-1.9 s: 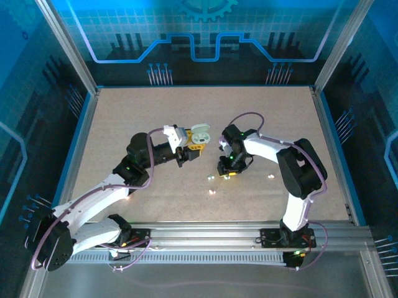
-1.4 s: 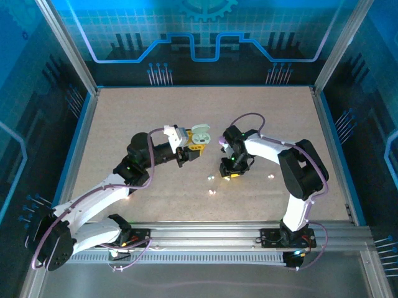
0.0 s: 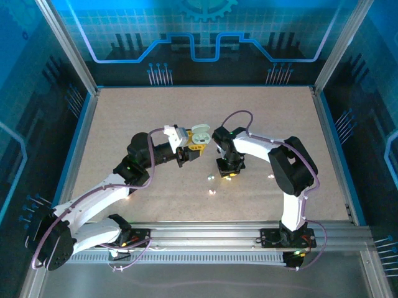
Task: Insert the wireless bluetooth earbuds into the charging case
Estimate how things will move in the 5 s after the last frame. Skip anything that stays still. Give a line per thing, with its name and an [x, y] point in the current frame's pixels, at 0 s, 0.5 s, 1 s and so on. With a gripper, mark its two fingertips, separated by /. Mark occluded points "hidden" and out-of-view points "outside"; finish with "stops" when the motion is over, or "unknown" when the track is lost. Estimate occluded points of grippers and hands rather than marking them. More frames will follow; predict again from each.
mint green earbud: [229, 179] [228, 178] [225, 164] [221, 149] [221, 145] [216, 143] [211, 141] [209, 140] [207, 140] stops
robot's left gripper: [201, 136]/[204, 144] [201, 136]/[205, 144] [200, 135]/[204, 143] [198, 135]/[203, 142] [198, 136]/[203, 144] [205, 140]/[209, 147] [209, 138]/[213, 145] stops
robot's right gripper: [225, 176]/[230, 175] [226, 176]/[230, 176] [224, 157]/[226, 157] [221, 144]/[221, 145] [221, 140]/[221, 142] [216, 137]/[216, 138] [210, 136]/[210, 137] [207, 136]/[208, 137] [206, 135]/[207, 136] [206, 136]/[209, 136] [207, 136]/[211, 137]

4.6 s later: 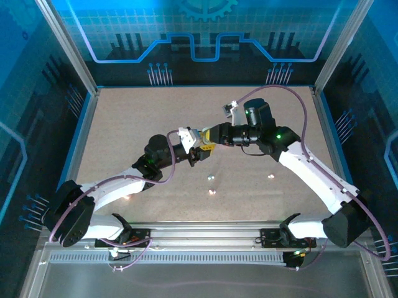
mint green charging case: [207, 137] [207, 137] [207, 135] [204, 131] [196, 128] stops
mint green earbud: [205, 140] [205, 140] [205, 138] [202, 135] [193, 133] stops
mint green earbud: [211, 178] [211, 178] [211, 178] [211, 178] [211, 178] [211, 178] [211, 178] [213, 182] [215, 184] stops
robot's left gripper: [210, 137]/[214, 144] [210, 137]/[214, 144] [210, 136]/[214, 143] [203, 131]/[208, 138] [193, 128]/[199, 135] stops
robot's right gripper: [207, 136]/[210, 136] [207, 136]/[212, 137] [207, 136]/[214, 136] [240, 131]/[246, 131] [230, 153]/[236, 154] [205, 168]/[211, 168] [205, 174]/[210, 173] [207, 179]/[212, 178] [209, 181]/[214, 180] [207, 179]/[213, 178] [211, 184]/[216, 183]

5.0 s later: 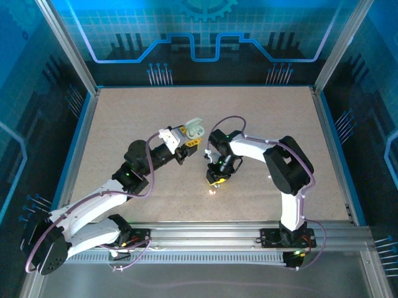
mint green charging case: [195, 129] [195, 129] [195, 129] [195, 129] [195, 130] [195, 130] [196, 130] [197, 131] [199, 132] [202, 136] [206, 140]
mint green earbud: [192, 133] [192, 133] [192, 133] [192, 133] [192, 133] [192, 133] [193, 134] [194, 135] [196, 136] [200, 139] [204, 143]
mint green earbud: [216, 186] [218, 187] [222, 184] [226, 182] [229, 182] [229, 182] [228, 181] [227, 179] [226, 171] [227, 159] [226, 150]
robot's left gripper: [194, 129]/[200, 137] [194, 129]/[200, 137] [194, 129]/[200, 137] [194, 130]/[200, 138] [194, 130]/[200, 138] [194, 130]/[200, 138] [194, 130]/[200, 138] [196, 132]/[202, 139] [197, 132]/[202, 139] [201, 135]/[206, 143] [206, 140]/[210, 148]
robot's right gripper: [211, 184]/[216, 183] [214, 185]/[219, 184] [216, 183]/[220, 182] [225, 179]/[229, 179] [225, 180]/[230, 179] [226, 180]/[230, 179] [226, 179]/[229, 178] [225, 177]/[228, 176] [223, 168]/[226, 168] [227, 153]/[229, 153] [224, 145]/[227, 145]

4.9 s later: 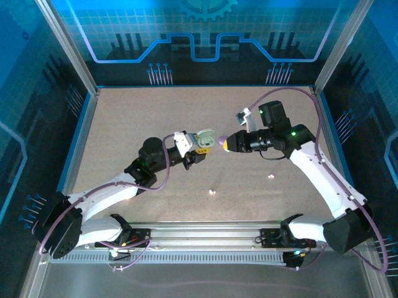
mint green charging case: [206, 139] [209, 142] [211, 144] stops
mint green earbud: [227, 150] [224, 148] [220, 146] [216, 147] [215, 147] [215, 148] [215, 148] [215, 147] [215, 147] [215, 147] hidden
robot's left gripper: [205, 139]/[209, 147] [209, 145]/[212, 153] stops
robot's right gripper: [225, 145]/[227, 146] [221, 142]/[223, 142] [218, 142]/[219, 142] [214, 143]/[216, 143] [214, 144]/[216, 144] [214, 145]/[217, 145] [214, 145]/[218, 145] [216, 143]/[222, 143] [225, 131]/[233, 131] [212, 127]/[221, 129] [212, 135]/[221, 137]

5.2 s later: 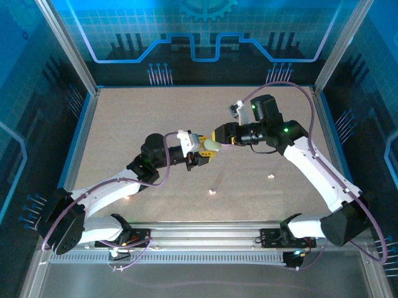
mint green charging case: [211, 145] [211, 142] [220, 142] [229, 142] [239, 143] [233, 145] [230, 147] [227, 149] stops
robot's left gripper: [212, 143]/[215, 151] [212, 139]/[215, 148] [212, 138]/[215, 147] [209, 137]/[216, 152] [198, 131]/[209, 144] [176, 131]/[190, 135] [174, 131]/[187, 133] [172, 131]/[186, 133] [158, 134]/[174, 132] [122, 174]/[134, 160] [118, 194]/[128, 179]
robot's right gripper: [213, 137]/[221, 138] [216, 140]/[219, 143] [213, 142]/[214, 143] [215, 139]/[217, 141] [241, 142]/[244, 145] [237, 141]/[240, 144] [227, 150]/[230, 152] [225, 149]/[231, 153] [229, 144]/[238, 148] [231, 140]/[239, 143] [229, 143]/[238, 146]

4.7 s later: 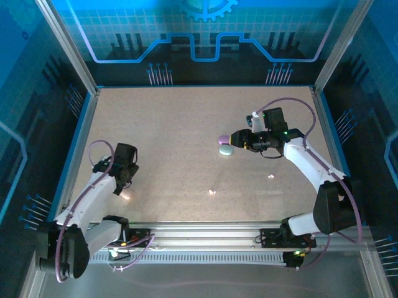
pink charging case: [126, 192] hidden hidden hidden [207, 163] [208, 163] [208, 162] [211, 156] [213, 149] [216, 143] [219, 134]
robot's left gripper: [117, 185]/[128, 170] [121, 198]/[130, 184] [126, 192]/[131, 185] [169, 155]/[177, 154] [202, 161]/[206, 168] [206, 160]/[209, 168] [206, 158]/[208, 167] [204, 153]/[209, 169] [195, 149]/[203, 166] [198, 135]/[210, 144] [211, 128]/[215, 126]
robot's right gripper: [230, 142]/[238, 144] [230, 144]/[238, 146] [230, 144]/[238, 147] [230, 145]/[238, 148] [236, 145]/[242, 149] [222, 148]/[227, 150] [208, 158]/[213, 160] [208, 159]/[210, 160] [217, 148]/[218, 149] [219, 143]/[221, 144] [224, 133]/[225, 133]

